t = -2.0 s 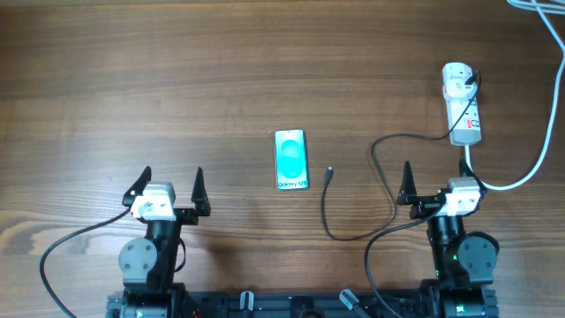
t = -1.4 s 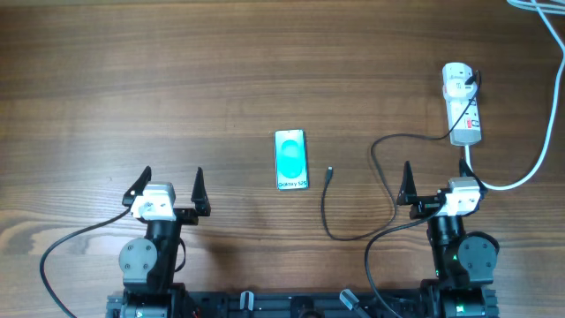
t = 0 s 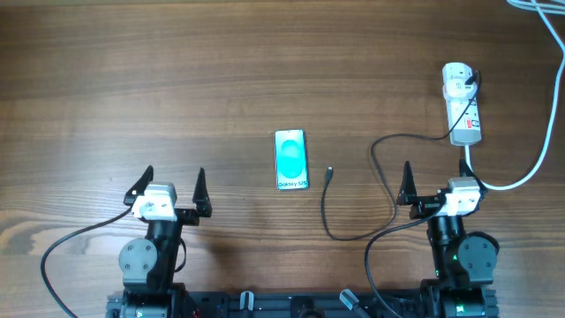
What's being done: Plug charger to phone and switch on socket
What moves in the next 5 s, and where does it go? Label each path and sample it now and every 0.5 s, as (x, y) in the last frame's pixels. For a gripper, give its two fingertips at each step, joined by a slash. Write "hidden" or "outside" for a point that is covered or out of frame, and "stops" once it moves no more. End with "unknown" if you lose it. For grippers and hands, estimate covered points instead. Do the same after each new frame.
robot's left gripper: (153, 167)/(200, 170) (162, 153)/(214, 170) (152, 127)/(205, 142) (215, 115)/(251, 123) (252, 120)/(299, 121) (274, 139)/(318, 133) (269, 144)/(312, 137) (268, 146)/(310, 140) (268, 154)/(309, 147) (280, 152)/(320, 147) (276, 146)/(316, 143)

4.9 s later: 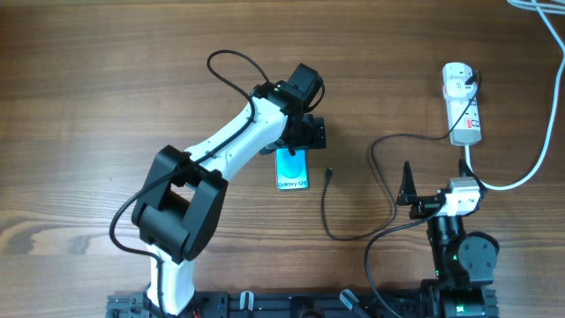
robot's left gripper: (277, 147)/(317, 144) (273, 142)/(313, 141) (272, 145)/(312, 145) (271, 155)/(310, 156) (271, 157)/(310, 157) stops

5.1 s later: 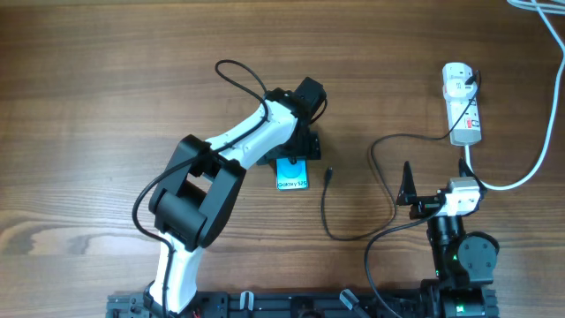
phone with turquoise screen: (291, 160) (289, 162) (289, 162) (291, 164) (296, 163) (299, 136) (301, 110) (295, 101) (286, 96) (281, 93) (281, 93)
robot's left gripper: (269, 161)/(308, 158) (272, 162)/(305, 160) (274, 163)/(304, 160) (277, 166)/(306, 163) (282, 164)/(311, 158) (300, 143)/(321, 120) (301, 119)/(308, 89) (295, 113)/(299, 82) (280, 106)/(282, 73) stops

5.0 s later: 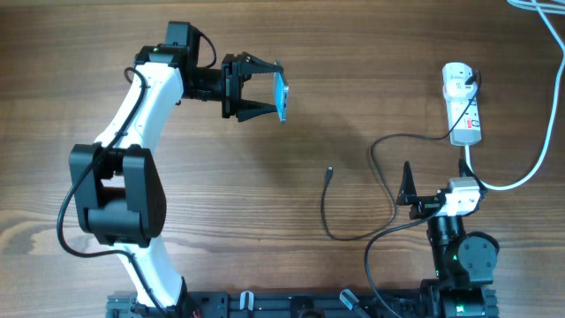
robot's right gripper: (408, 163)/(458, 159) (399, 165)/(448, 158) (387, 187)/(416, 156) (370, 160)/(396, 130) (339, 146)/(375, 128) (260, 117)/(312, 102) (257, 104)/(300, 96) (269, 93)/(297, 92) (270, 88)/(293, 88) (271, 88)/(292, 87) (276, 90)/(287, 89)

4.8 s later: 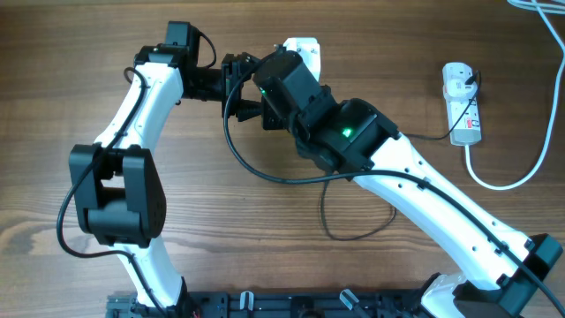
phone with turquoise screen: hidden hidden hidden (278, 91) hidden hidden (276, 85) (269, 91) (262, 98) stops
robot's left gripper: (279, 105)/(280, 73) (279, 105)/(280, 73) (278, 111)/(279, 62) (278, 103)/(279, 69) (278, 93)/(279, 80) (279, 89)/(279, 85) (276, 86)/(276, 86) (263, 92)/(263, 92) (257, 101)/(258, 100) stops
robot's right gripper: (275, 90)/(288, 89) (281, 90)/(284, 90) (282, 90)/(284, 90) (289, 88)/(290, 89) (293, 91)/(293, 92) (293, 87)/(294, 94) (299, 69)/(332, 111) (333, 129)/(387, 142) (327, 156)/(365, 160) (319, 175)/(344, 177) (319, 173)/(338, 177)

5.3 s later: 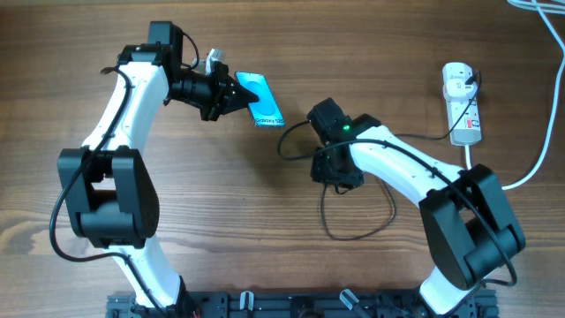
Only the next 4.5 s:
phone with turquoise screen: (260, 100) (260, 100) (260, 100) (260, 100) (260, 100) (260, 93) (269, 70) (308, 82) (319, 92) (329, 99)
robot's left gripper: (256, 101)/(257, 101) (256, 101)/(256, 101) (256, 101)/(256, 101) (256, 101)/(256, 101) (256, 101)/(256, 101) (257, 98)/(258, 97) (259, 67)/(259, 67) (305, 88)/(305, 88) (313, 94)/(313, 94) (324, 102)/(324, 102)
robot's right gripper: (321, 178)/(335, 181) (322, 183)/(334, 186) (324, 185)/(333, 187) (325, 185)/(331, 186) (326, 184)/(329, 185) (328, 189)/(328, 189) (318, 184)/(319, 184) (324, 184)/(325, 184) (325, 177)/(326, 177) (324, 173)/(325, 173)

